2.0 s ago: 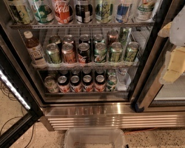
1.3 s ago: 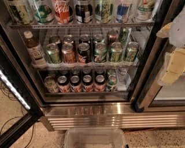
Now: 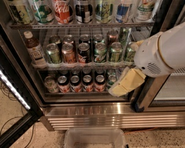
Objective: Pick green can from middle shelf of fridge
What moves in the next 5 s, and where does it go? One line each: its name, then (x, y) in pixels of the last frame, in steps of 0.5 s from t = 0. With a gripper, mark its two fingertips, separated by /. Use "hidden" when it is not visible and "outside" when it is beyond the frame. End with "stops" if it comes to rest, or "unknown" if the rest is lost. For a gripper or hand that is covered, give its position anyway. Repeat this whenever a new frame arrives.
gripper with yellow fingers: (110, 92)/(131, 46) (102, 92)/(126, 49) (98, 92)/(122, 50) (94, 89)/(121, 51) (88, 80)/(117, 48) (84, 74)/(113, 45) (83, 71)/(108, 49) (80, 72)/(104, 54) (79, 71)/(103, 54) (86, 67)/(105, 55) (87, 66)/(106, 56)

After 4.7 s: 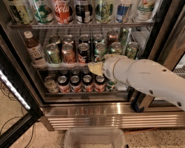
light green LaCroix can: (116, 53) (116, 53) (116, 53) (116, 53) (116, 53) (116, 53) (116, 53) (117, 51) (118, 47) (119, 45) (119, 46)
gripper with yellow fingers: (88, 65)/(105, 56) (86, 66)/(106, 56) (87, 65)/(108, 54) (89, 63)/(110, 53) (89, 62)/(108, 52) (88, 61)/(107, 51) (86, 62)/(108, 51) (88, 63)/(110, 52) (91, 58)/(111, 50) (92, 51)/(111, 45) (93, 49)/(112, 45)

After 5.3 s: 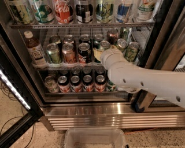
green 7up can: (102, 52) (102, 52) (102, 52) (103, 50) (104, 49) (104, 50) (101, 51) (84, 56) (76, 60) (76, 65) (72, 68)
light green LaCroix can: (119, 47) (119, 48) (119, 48) (119, 49) hidden hidden hidden (115, 54) stops
green 7up can: (98, 44) (98, 44) (98, 44) (98, 45) (99, 49) (99, 49) hidden (100, 53) stops
gripper with yellow fingers: (93, 49)/(112, 46) (93, 49)/(112, 46) (93, 49)/(112, 45) (94, 47)/(113, 43) (94, 44)/(114, 40) (94, 45)/(113, 40) (91, 46)/(110, 41) (72, 52)/(92, 44) (64, 57)/(84, 47) (63, 64)/(83, 52) (58, 66)/(78, 53)

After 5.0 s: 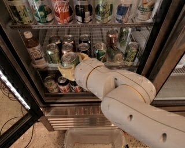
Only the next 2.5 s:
green 7up can: (72, 68) (72, 81) (72, 94) (71, 102) (75, 76) (79, 51)
gripper with yellow fingers: (58, 66)/(78, 53) (57, 81)/(78, 66) (56, 95)/(78, 78) (53, 104)/(77, 86) (56, 79)/(81, 61) (60, 54)/(86, 37)

